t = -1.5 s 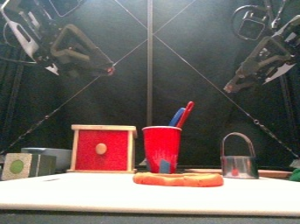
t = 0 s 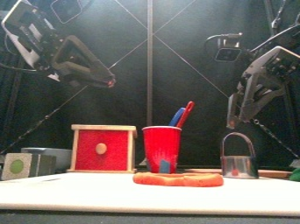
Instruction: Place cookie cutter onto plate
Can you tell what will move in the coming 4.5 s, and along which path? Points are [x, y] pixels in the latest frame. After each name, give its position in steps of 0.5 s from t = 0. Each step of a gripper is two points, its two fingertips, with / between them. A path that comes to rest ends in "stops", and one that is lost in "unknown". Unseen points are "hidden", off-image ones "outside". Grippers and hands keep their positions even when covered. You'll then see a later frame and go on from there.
metal cookie cutter with handle: [240, 158] [240, 158] [240, 155] [241, 148] [243, 140] [247, 149] [248, 152] [254, 158] [257, 159] [257, 159]
left gripper: [111, 85]/[114, 82] [111, 91]/[114, 88] [110, 96]/[114, 92] [110, 98]/[114, 95] [111, 101]/[114, 97] [113, 104]/[117, 101] [114, 107]/[118, 104] [115, 112]/[118, 108] [116, 115]/[119, 112] [118, 108]/[122, 105]
right gripper: [228, 126]/[232, 128] [229, 137]/[238, 136] [231, 141]/[242, 139] [235, 135]/[244, 135] [239, 129]/[245, 130] [245, 139]/[248, 140] [246, 144]/[249, 145] [252, 151]/[255, 152] [246, 136]/[249, 137] [238, 109]/[241, 111]

